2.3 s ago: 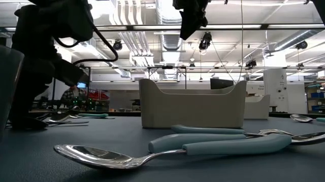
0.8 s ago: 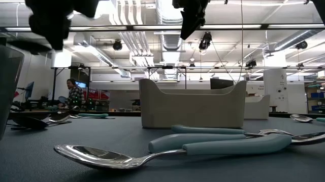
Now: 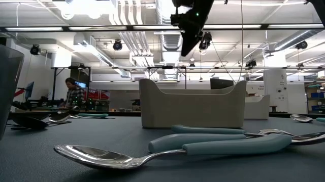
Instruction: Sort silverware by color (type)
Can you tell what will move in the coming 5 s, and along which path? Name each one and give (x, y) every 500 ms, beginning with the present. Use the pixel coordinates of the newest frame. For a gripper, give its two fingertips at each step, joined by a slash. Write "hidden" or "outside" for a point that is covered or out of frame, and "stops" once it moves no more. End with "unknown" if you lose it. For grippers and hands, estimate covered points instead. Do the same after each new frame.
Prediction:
plain metal spoon: (24, 118) (24, 118) (24, 118) (24, 118) (24, 118) (24, 118) (37, 93) (55, 55) hidden hidden hidden
robot's left gripper: outside outside (15, 63)/(14, 62) outside outside outside (14, 115)/(14, 115) (46, 26)/(46, 25) outside outside (46, 29)/(48, 28)

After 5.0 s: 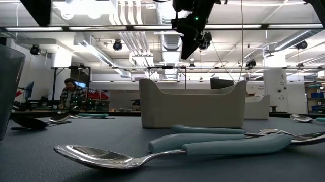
teal-handled utensil: (88, 116) (88, 116) (88, 116) (88, 116) (88, 116) (92, 114) (106, 89) (141, 66) (165, 53) hidden hidden
robot's left gripper: (46, 29)/(48, 28) (103, 73)/(104, 71) (85, 96)/(87, 95) (86, 109)/(84, 109) (87, 115)/(86, 116) (88, 115)/(88, 115) (102, 94)/(102, 94) (145, 54)/(146, 54) (179, 52)/(179, 52) (190, 54)/(191, 52) (178, 57)/(181, 54)

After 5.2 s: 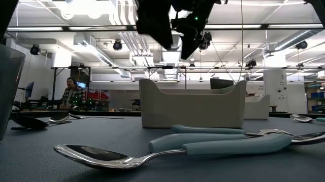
light blue-handled spoon: (248, 134) (248, 134) (248, 134) (248, 134) (248, 134) (248, 134) (248, 134) (248, 134) (244, 111) (241, 52) (232, 52)
robot's left gripper: (167, 45)/(168, 43) (133, 23)/(133, 20) (107, 15)/(107, 8) (107, 19)/(106, 11) (99, 18)/(98, 10) (95, 19)/(94, 10) (70, 15)/(66, 5) (65, 15)/(61, 4) (66, 15)/(62, 5) (73, 17)/(70, 8) (89, 25)/(88, 18)
robot's right gripper: (183, 59)/(185, 59) (183, 59)/(185, 59) (157, 39)/(161, 41) (151, 32)/(154, 36) (159, 21)/(162, 29) (204, 18)/(210, 27) (225, 110)/(234, 112) (215, 132)/(223, 130) (224, 132)/(226, 132) (214, 27)/(216, 29) (226, 54)/(226, 53)

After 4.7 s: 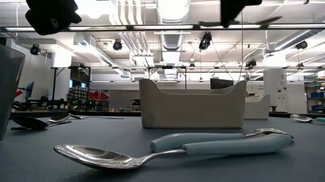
light blue-handled spoon: (240, 23) (230, 62) hidden hidden hidden hidden hidden hidden hidden hidden hidden
teal-handled utensil: (318, 119) (318, 119) (318, 119) (318, 119) (318, 119) (318, 119) (316, 119) (297, 111) (239, 81) (188, 63) (196, 84)
robot's left gripper: (79, 19)/(77, 11) (94, 26)/(94, 19) (107, 32)/(109, 27) (104, 33)/(106, 27) (94, 30)/(94, 23) (96, 27)/(96, 20) (97, 26)/(96, 19) (95, 26)/(95, 18) (96, 25)/(95, 18) (89, 20)/(87, 12) (86, 20)/(84, 12)
robot's right gripper: (224, 29)/(225, 29) (237, 72)/(238, 71) (236, 91)/(237, 91) (248, 81)/(252, 80) (300, 88)/(307, 88) (320, 107)/outside outside outside (225, 67)/(227, 68) (186, 74)/(188, 74) (190, 73)/(194, 75)

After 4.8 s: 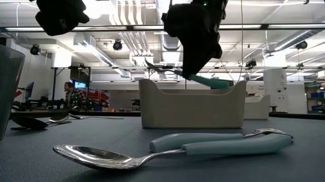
teal-handled utensil: (188, 76) (207, 97) stops
robot's left gripper: (86, 18)/(84, 10) (87, 20)/(85, 11) (88, 17)/(87, 9) (95, 21)/(94, 13) (84, 8)/outside outside outside outside outside outside outside
robot's right gripper: (186, 78)/(188, 79) (228, 69)/(235, 71) outside outside outside outside outside (260, 31)/(256, 32) (176, 52)/(176, 53) (178, 40)/(183, 50) (241, 63)/(234, 74)

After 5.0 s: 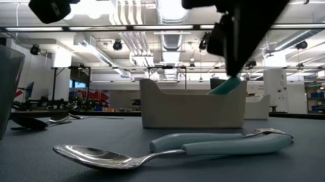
light blue-handled spoon: (174, 151) (170, 151) (170, 151) (174, 149) (188, 138) (192, 75) (212, 46) (234, 71) hidden hidden hidden
robot's left gripper: outside (72, 1)/outside outside outside (68, 5)/outside (68, 6)/outside (69, 7)/outside (85, 8)/(84, 2) (84, 7)/(83, 0) (75, 7)/outside (67, 12)/(64, 5)
robot's right gripper: (241, 63)/(234, 74) (256, 136)/(240, 140) (240, 110)/(228, 117) (230, 153)/(220, 150) (243, 168)/(240, 167) (185, 27)/(185, 30) (221, 49)/(221, 49) (241, 73)/(242, 73) (237, 82)/(241, 81) (220, 69)/(224, 71) (254, 68)/(247, 74)

